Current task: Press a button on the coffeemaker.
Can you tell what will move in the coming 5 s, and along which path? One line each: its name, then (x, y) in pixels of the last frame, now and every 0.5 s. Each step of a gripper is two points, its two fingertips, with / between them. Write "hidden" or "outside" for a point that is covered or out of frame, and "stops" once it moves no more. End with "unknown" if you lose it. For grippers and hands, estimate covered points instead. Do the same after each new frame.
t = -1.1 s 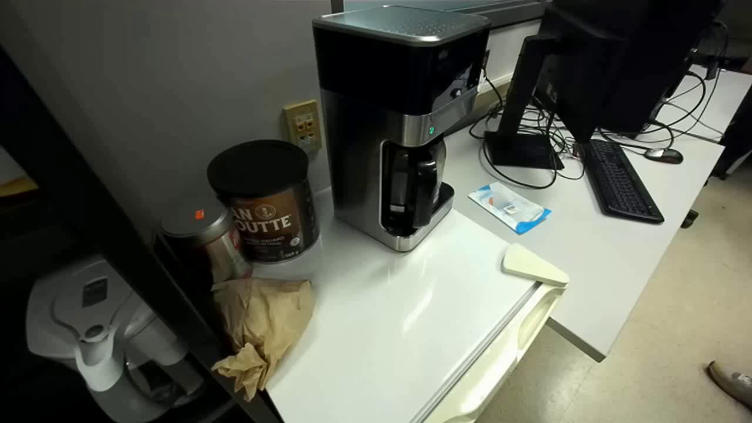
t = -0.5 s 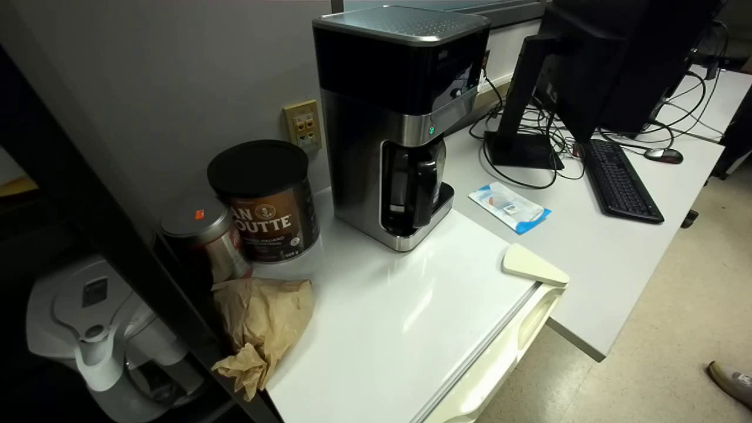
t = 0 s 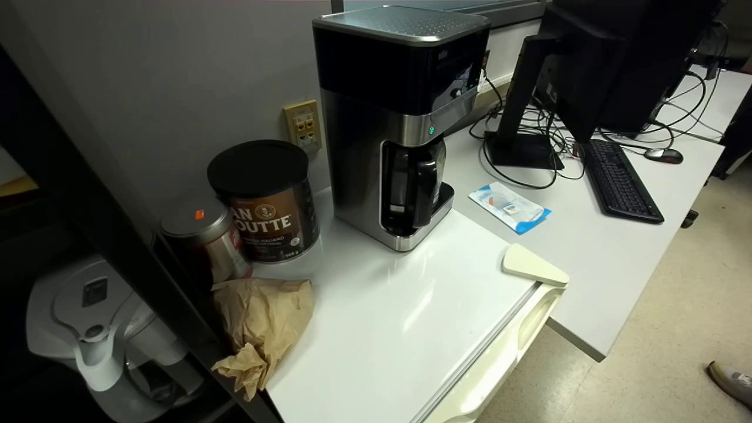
gripper: outside outside outside (681, 14)/(650, 60) (613, 52)/(597, 78) (561, 72)/(561, 73) (524, 81)/(524, 81) (501, 90)/(501, 91) (485, 94)/(485, 95) (477, 99)/(477, 100) (476, 102)/(475, 102)

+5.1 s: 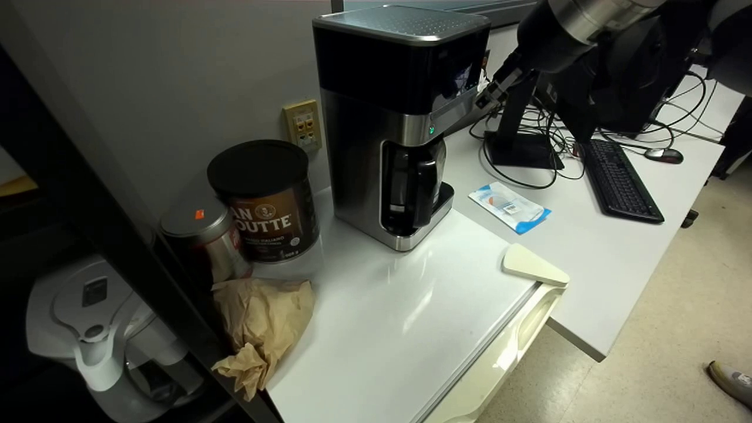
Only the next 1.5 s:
gripper: (478, 103)/(477, 103) (507, 98)/(507, 98) (535, 81)/(534, 82) (547, 88)/(547, 89)

